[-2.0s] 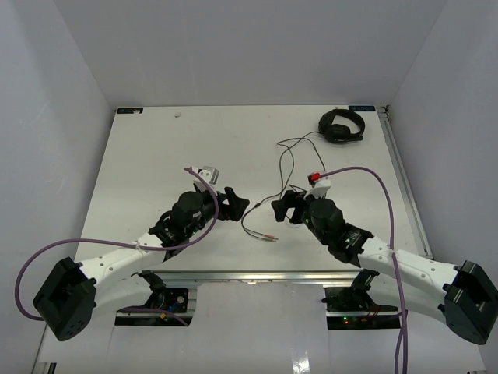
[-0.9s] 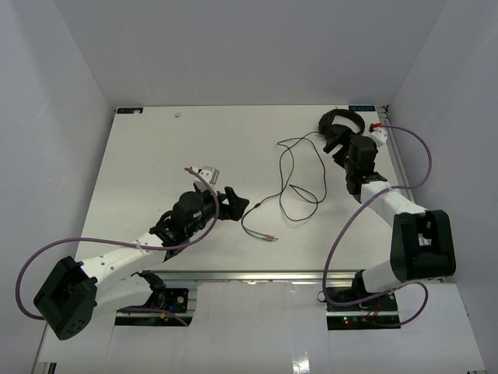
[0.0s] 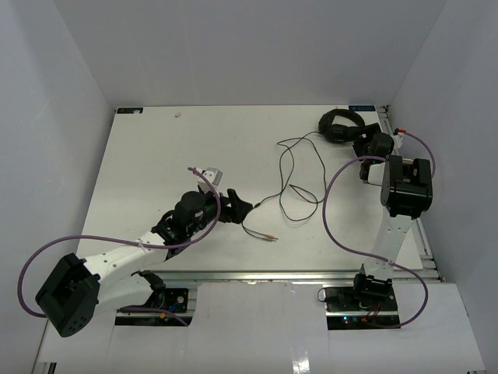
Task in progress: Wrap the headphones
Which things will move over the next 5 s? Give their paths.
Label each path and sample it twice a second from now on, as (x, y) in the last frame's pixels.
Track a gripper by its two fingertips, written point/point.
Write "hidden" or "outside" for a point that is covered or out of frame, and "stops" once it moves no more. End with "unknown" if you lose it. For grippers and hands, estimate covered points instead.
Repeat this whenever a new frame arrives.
black wired headphones: (341, 127) (340, 127) (332, 133) (297, 157) (259, 182) (249, 207) (247, 209) (246, 210) (248, 208) (228, 168) (213, 138)
robot's left gripper: (232, 200)/(252, 205) (232, 199)/(252, 205) (233, 199)/(252, 204) (246, 155)/(268, 164) (227, 144)/(250, 157) (222, 159)/(241, 173) (221, 171)/(236, 184) (221, 176)/(235, 187) (227, 187)/(227, 187) (192, 160)/(192, 160) (174, 134)/(174, 134)
robot's right gripper: (351, 128)/(357, 143) (353, 131)/(354, 140) (351, 130)/(351, 134) (319, 151)/(318, 155) (275, 166)/(275, 167) (262, 186)/(262, 187) (261, 189)/(261, 190) (258, 191)/(258, 191) (259, 189)/(259, 190) (263, 153)/(275, 144) (263, 189)/(271, 170)

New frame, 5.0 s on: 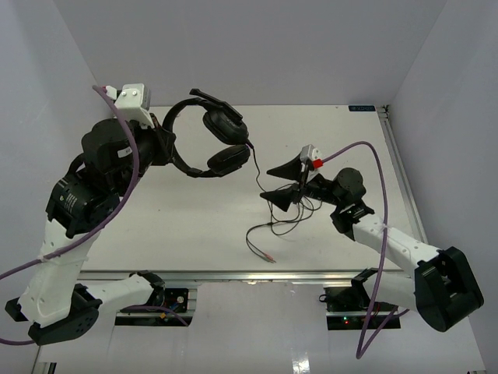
black wired headphones: (212, 136) (213, 140) (214, 145) (222, 160) (235, 183) (252, 215) (252, 225) (243, 213) (239, 195) (239, 180) (241, 169)
robot's left gripper: (174, 134)/(174, 134) (178, 137)/(179, 137) (178, 142)/(178, 142) (178, 144)/(178, 144) (223, 173)/(223, 173) (246, 198)/(246, 198) (240, 208)/(240, 208) (216, 202)/(216, 202) (202, 188)/(203, 188) (210, 179)/(211, 179) (208, 174)/(208, 174)
robot's right gripper: (260, 193)/(266, 173) (245, 208)/(247, 186) (246, 209)/(248, 191) (245, 203)/(245, 202) (245, 207)/(245, 207) (238, 198)/(238, 198) (246, 150)/(246, 150) (263, 145)/(263, 145) (245, 190)/(245, 190) (240, 221)/(240, 221) (236, 227)/(237, 224)

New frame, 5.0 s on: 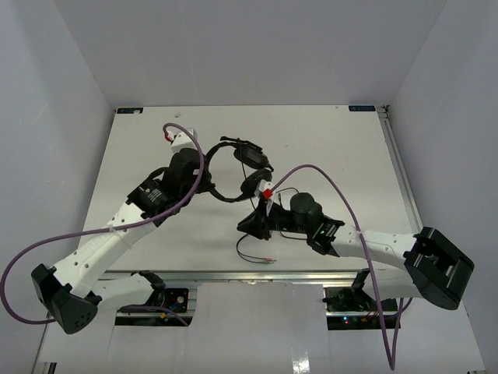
black wired headphones: (241, 169) (237, 165) (238, 167) (253, 190) (244, 196) (239, 190) (235, 186) (234, 184) (232, 182) (231, 169) (226, 158)
robot's left gripper: (209, 175)/(209, 175) (206, 173)/(206, 173) (207, 171)/(207, 170) (231, 189)/(232, 189) (216, 191)/(216, 192) (206, 185)/(206, 185) (201, 179)/(201, 179) (200, 177)/(200, 177) (200, 180)/(200, 180) (195, 173)/(195, 173) (193, 168)/(193, 168)
robot's right gripper: (237, 227)/(238, 225) (234, 230)/(235, 226) (233, 231)/(233, 231) (244, 195)/(244, 195) (258, 159)/(258, 159) (267, 165)/(267, 165) (252, 173)/(252, 173) (244, 169)/(244, 169) (224, 201)/(224, 201) (216, 227)/(216, 225) (216, 232)/(217, 228)

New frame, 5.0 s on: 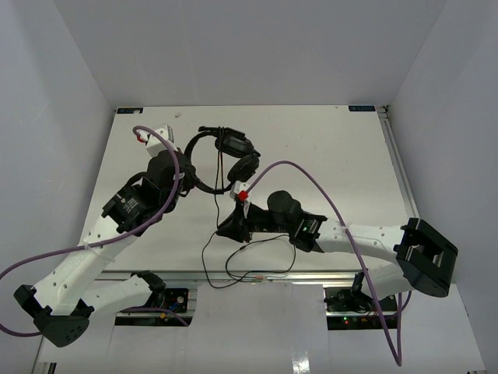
black wired headphones: (226, 158) (227, 158) (225, 158) (234, 174) (245, 197) (249, 214) (247, 203) (236, 193) (231, 184) (227, 171) (224, 165)
robot's left gripper: (193, 167)/(193, 167) (196, 168)/(196, 168) (194, 166)/(194, 166) (201, 175)/(201, 175) (216, 188)/(216, 188) (224, 200)/(224, 200) (220, 198)/(220, 198) (202, 180)/(202, 180) (194, 176)/(194, 176) (192, 173)/(193, 173) (189, 172)/(189, 172)
robot's right gripper: (216, 232)/(217, 228) (213, 231)/(215, 220) (206, 221)/(207, 215) (231, 207)/(231, 207) (257, 189)/(257, 189) (263, 168)/(264, 167) (262, 150)/(262, 150) (260, 155)/(260, 155) (245, 177)/(245, 177) (233, 215)/(233, 214) (228, 223)/(229, 220)

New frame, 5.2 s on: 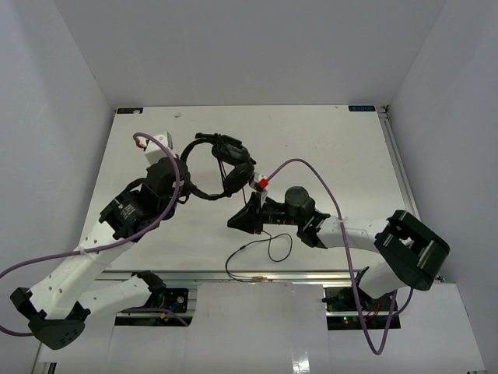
black wired headphones: (223, 164) (213, 152) (207, 146) (219, 165) (235, 203) (232, 206) (228, 193) (229, 175) (229, 168) (226, 164) (227, 171)
robot's left gripper: (188, 173)/(188, 173) (180, 162)/(180, 162) (172, 156)/(172, 156) (192, 168)/(192, 168) (207, 197)/(207, 197) (201, 197)/(201, 197) (199, 180)/(199, 180) (198, 171)/(198, 171) (195, 173)/(195, 173) (194, 170)/(194, 170) (192, 174)/(192, 174)
robot's right gripper: (227, 224)/(227, 222) (219, 241)/(219, 241) (213, 248)/(213, 248) (236, 212)/(236, 212) (259, 160)/(259, 160) (264, 150)/(264, 150) (242, 181)/(242, 181) (229, 217)/(229, 217) (221, 233)/(221, 233) (226, 235)/(227, 235) (236, 233)/(236, 233)

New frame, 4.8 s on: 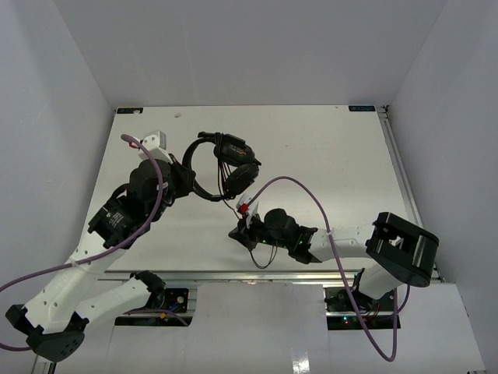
black wired headphones: (226, 165) (229, 179) (243, 202) (243, 201) (243, 193) (240, 186) (239, 185) (239, 180) (236, 179) (233, 178) (229, 174)
robot's left gripper: (193, 172)/(193, 172) (196, 178)/(197, 178) (216, 190)/(216, 190) (214, 191)/(214, 191) (213, 184)/(213, 184) (208, 175)/(208, 175) (207, 173)/(207, 173) (204, 174)/(204, 174) (202, 174)/(202, 174) (200, 176)/(200, 176) (194, 175)/(194, 175)
robot's right gripper: (229, 234)/(229, 234) (243, 227)/(243, 227) (253, 185)/(253, 185) (260, 167)/(261, 166) (260, 164)/(261, 164) (261, 168)/(262, 167) (259, 164)/(259, 164) (254, 163)/(254, 163) (249, 161)/(249, 161) (239, 162)/(240, 161) (228, 192)/(229, 191)

